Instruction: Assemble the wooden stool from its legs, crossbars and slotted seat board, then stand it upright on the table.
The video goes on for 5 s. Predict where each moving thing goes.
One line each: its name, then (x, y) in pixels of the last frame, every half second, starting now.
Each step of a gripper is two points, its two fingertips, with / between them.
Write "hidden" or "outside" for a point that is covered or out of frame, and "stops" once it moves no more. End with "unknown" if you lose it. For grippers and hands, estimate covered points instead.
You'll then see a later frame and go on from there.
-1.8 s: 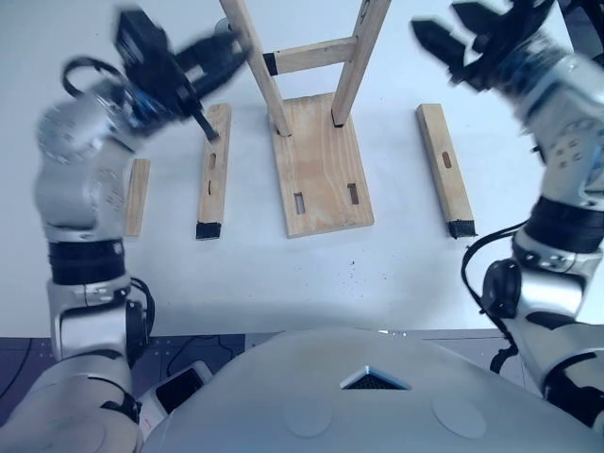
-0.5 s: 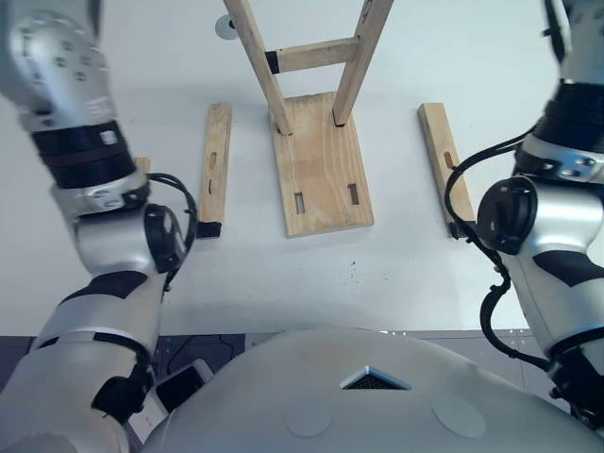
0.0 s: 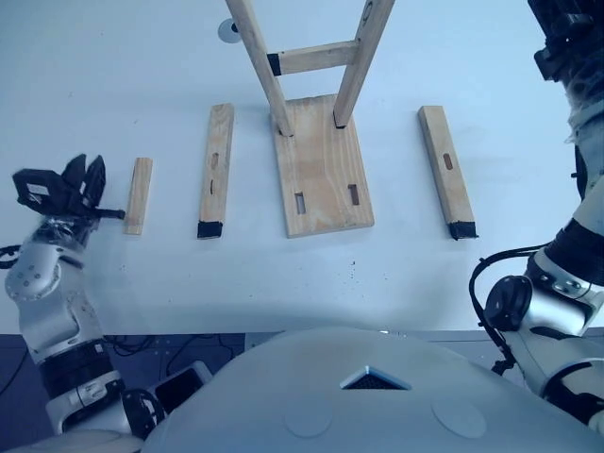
short wooden crossbar: (138, 196) (138, 196) (138, 197) (144, 196) (207, 122) (269, 48) (354, 14) (452, 40) (463, 74) (474, 108) (483, 136)
left gripper: (84, 154)/(100, 155) (130, 193)/(155, 195) (115, 181)/(142, 183) (136, 197)/(155, 197) (193, 121)/(227, 121) (249, 46)/(298, 46) (259, 3)/(313, 10) (207, 12)/(251, 30) (188, 18)/(231, 31) (168, 24)/(211, 32) (151, 28)/(194, 31)
right gripper: (519, 0)/(557, 0) (462, 53)/(491, 47) (453, 56)/(480, 49) (446, 58)/(473, 50) (420, 35)/(451, 31) (393, 13)/(429, 12) (405, 0)/(437, 0) (462, 8)/(483, 8) (470, 46)/(491, 46) (478, 84)/(499, 84) (481, 120)/(502, 119)

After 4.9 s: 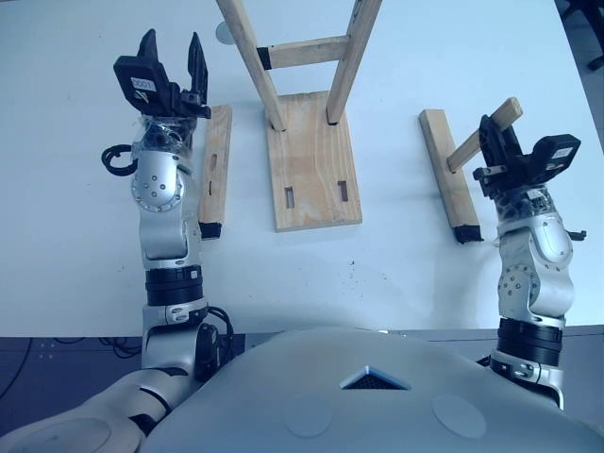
short wooden crossbar: (483, 135) (481, 139) (479, 144) (483, 145) (519, 55) hidden hidden hidden hidden (294, 102) (301, 118)
wooden leg with black taped end: (450, 176) (451, 176) (453, 177) (453, 177) (464, 88) (485, 31) (486, 12) (449, 17) (413, 23) (282, 85) (227, 128)
left gripper: (153, 28)/(195, 32) (145, 26)/(187, 27) (137, 24)/(179, 21) (144, 37)/(184, 34) (215, 47)/(247, 50) (336, 25)/(366, 28) (423, 0)/(454, 0) (408, 0)/(436, 0) (392, 0)/(419, 0) (291, 76)/(309, 89) (248, 126)/(263, 150)
right gripper: (484, 115)/(505, 115) (471, 140)/(492, 136) (457, 165)/(479, 156) (441, 194)/(468, 180) (469, 126)/(498, 112) (493, 64)/(517, 45) (499, 36)/(513, 11) (481, 53)/(485, 27) (463, 69)/(458, 42) (469, 77)/(474, 58) (469, 83)/(481, 67)

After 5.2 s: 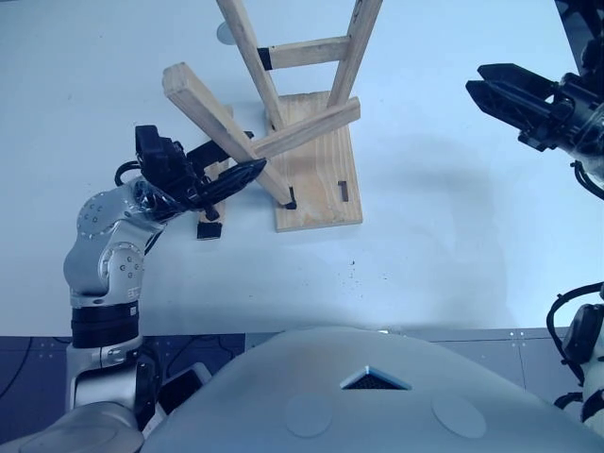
wooden stool seat with attached legs: (310, 123) (313, 116) (316, 109) (319, 102) (315, 105) (311, 112) stops
short wooden crossbar: (306, 129) (305, 133) (304, 137) (303, 141) (318, 132) (325, 138) (331, 139) stops
wooden leg with black taped end: (231, 137) (234, 147) (236, 157) (239, 167) (244, 144) (251, 136) (260, 132) stops
wooden leg with black taped end: (214, 171) (214, 171) (214, 171) (214, 171) (214, 171) (214, 171) (214, 171) (214, 171) (214, 171) (209, 170) (127, 42)
left gripper: (252, 133)/(267, 161) (253, 139)/(268, 167) (254, 144)/(268, 173) (256, 150)/(269, 179) (264, 138)/(275, 170) (266, 141)/(279, 170) (257, 149)/(273, 179) (226, 174)/(244, 206) (193, 159)/(228, 168) (196, 175)/(224, 178) (103, 35)/(139, 36)
right gripper: (466, 85)/(478, 69) (462, 91)/(474, 75) (458, 98)/(470, 81) (454, 104)/(466, 88) (451, 112)/(465, 96) (449, 115)/(462, 98) (444, 117)/(457, 102) (444, 121)/(459, 107) (443, 125)/(461, 112) (441, 126)/(458, 113) (461, 94)/(481, 82)

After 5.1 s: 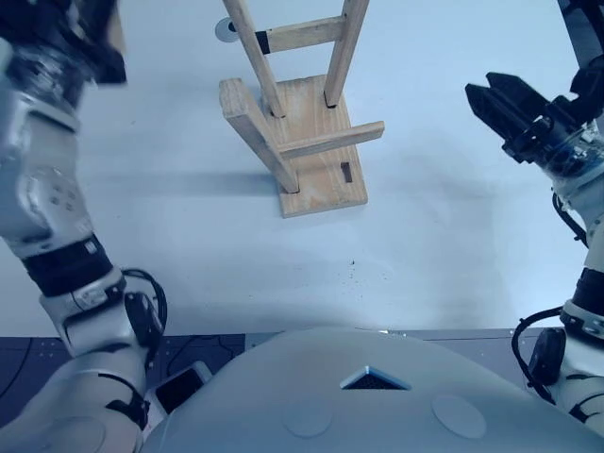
wooden stool seat with attached legs: (311, 111) (311, 111) (311, 111) (311, 111) (311, 111) (310, 113) (307, 115) (304, 117) (313, 122) stops
short wooden crossbar: (331, 140) (331, 140) (331, 140) (331, 140) (331, 140) (330, 140) (327, 142) (324, 143) (330, 153) (331, 158) (331, 161)
wooden leg with black taped end: (259, 135) (259, 135) (259, 135) (259, 135) (259, 135) (257, 136) (255, 137) (252, 138) (257, 146) (259, 148) (260, 149)
wooden leg with black taped end: (107, 9) (225, 8) (234, 11) (251, 14) (348, 44) (400, 71) (409, 93) (418, 115) (427, 129) (419, 134) (407, 136)
left gripper: (80, 0)/(118, 0) outside outside outside (269, 147)/(281, 191) (270, 144)/(280, 186) (271, 139)/(278, 177) (272, 134)/(276, 169) (278, 141)/(280, 175) (280, 143)/(282, 178) (281, 145)/(283, 182)
right gripper: (466, 86)/(487, 75) outside outside outside (389, 39)/(415, 28) (391, 60)/(412, 45) (394, 96)/(407, 73) (397, 132)/(401, 100) (405, 154)/(404, 120) (395, 162)/(393, 128) (383, 168)/(382, 133)

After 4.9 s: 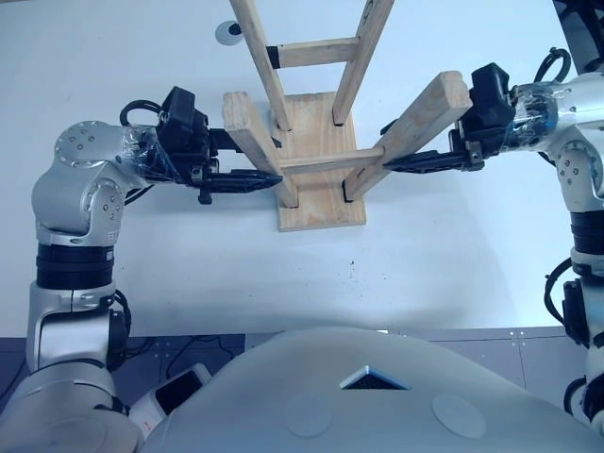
wooden stool seat with attached legs: (316, 125) (314, 123) (311, 121) (308, 122) (304, 117) (303, 112) (317, 122) (328, 131) (331, 136) (330, 139) (327, 146)
short wooden crossbar: (331, 160) (328, 161) (326, 162) (324, 166) (347, 141) (386, 105) (394, 112) (401, 118) (402, 118) (393, 119) (380, 129)
wooden leg with black taped end: (261, 149) (257, 151) (253, 152) (251, 158) (291, 151) (363, 141) (396, 150) (420, 157) (427, 153) (419, 121) (403, 84)
wooden leg with black taped end: (408, 136) (403, 137) (398, 137) (397, 140) (406, 105) (417, 52) (413, 54) (409, 56) (404, 59) (394, 75) (385, 100)
left gripper: (281, 144)/(283, 179) (279, 148)/(284, 190) (277, 152)/(284, 201) (255, 133)/(272, 183) (247, 126)/(270, 168) (274, 169)/(289, 216) (268, 163)/(283, 210) (263, 163)/(281, 205) (263, 170)/(279, 198) (262, 157)/(272, 165) (247, 124)/(248, 118)
right gripper: (383, 166)/(380, 132) (384, 177)/(387, 138) (385, 188)/(394, 144) (386, 215)/(389, 164) (375, 205)/(381, 154) (374, 163)/(397, 113) (376, 184)/(399, 137) (381, 197)/(401, 158) (387, 193)/(400, 168) (390, 166)/(401, 157) (410, 134)/(411, 139)

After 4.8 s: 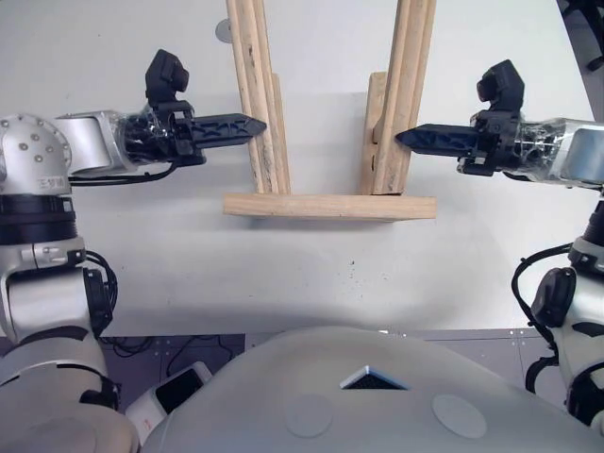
wooden stool seat with attached legs: (328, 146) (325, 145) (324, 144) (324, 144) (320, 119) (310, 54) (285, 20) (279, 22) (273, 24) stops
short wooden crossbar: (382, 127) (377, 131) (374, 133) (374, 133) (374, 133) hidden hidden hidden (327, 2) (322, 4) (322, 4)
wooden leg with black taped end: (406, 85) (398, 84) (394, 83) (394, 83) (394, 83) hidden (318, 2) (307, 3) (298, 5) stops
wooden leg with black taped end: (387, 99) (381, 101) (377, 102) (377, 102) (376, 91) (373, 63) (355, 31) (350, 27) (345, 24) stops
left gripper: (260, 128)/(267, 126) (228, 118)/(219, 107) (201, 170)/(209, 179) (246, 194)/(259, 234) (236, 154)/(248, 173) (202, 47)/(211, 49) (164, 1)/(171, 0) (125, 3)/(132, 0) (98, 12)/(110, 4) (119, 49)/(163, 23) (138, 50)/(189, 28)
right gripper: (395, 138)/(404, 140) (431, 129)/(422, 139) (436, 186)/(444, 177) (395, 237)/(407, 195) (395, 175)/(409, 156) (420, 50)/(428, 50) (423, 0)/(435, 0) (419, 0)/(437, 0) (413, 0)/(439, 2) (404, 1)/(442, 13) (409, 17)/(471, 15)

